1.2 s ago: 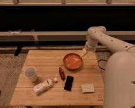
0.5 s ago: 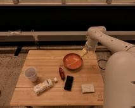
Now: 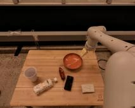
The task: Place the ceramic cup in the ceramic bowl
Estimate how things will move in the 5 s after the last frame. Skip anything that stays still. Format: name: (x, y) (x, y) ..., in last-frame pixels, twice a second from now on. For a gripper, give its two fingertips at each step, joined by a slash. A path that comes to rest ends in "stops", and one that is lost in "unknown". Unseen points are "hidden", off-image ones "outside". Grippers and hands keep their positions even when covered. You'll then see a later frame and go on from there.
robot's right gripper: (80, 57)/(91, 53) (80, 57)/(91, 53) (80, 57)/(91, 53) (80, 57)/(91, 53) (79, 57)/(90, 53) (67, 62)/(77, 55) (50, 67)/(61, 58) (41, 74)/(51, 63) (32, 76)/(42, 64) (29, 74)/(39, 62) (28, 75)/(38, 64)

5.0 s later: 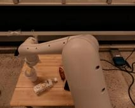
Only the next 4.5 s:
white cup: (31, 74) (34, 73) (36, 72) (40, 67) (48, 60) (56, 58) (65, 55) (71, 55) (73, 58) (75, 59)
robot's right gripper: (28, 75)/(38, 64) (27, 75)/(36, 64) (33, 72)/(37, 68) (41, 65)/(42, 65) (52, 53)/(52, 53) (64, 48)/(64, 47) (73, 50)/(74, 50) (71, 55)/(77, 52) (71, 58)/(79, 54) (73, 59)/(81, 55)

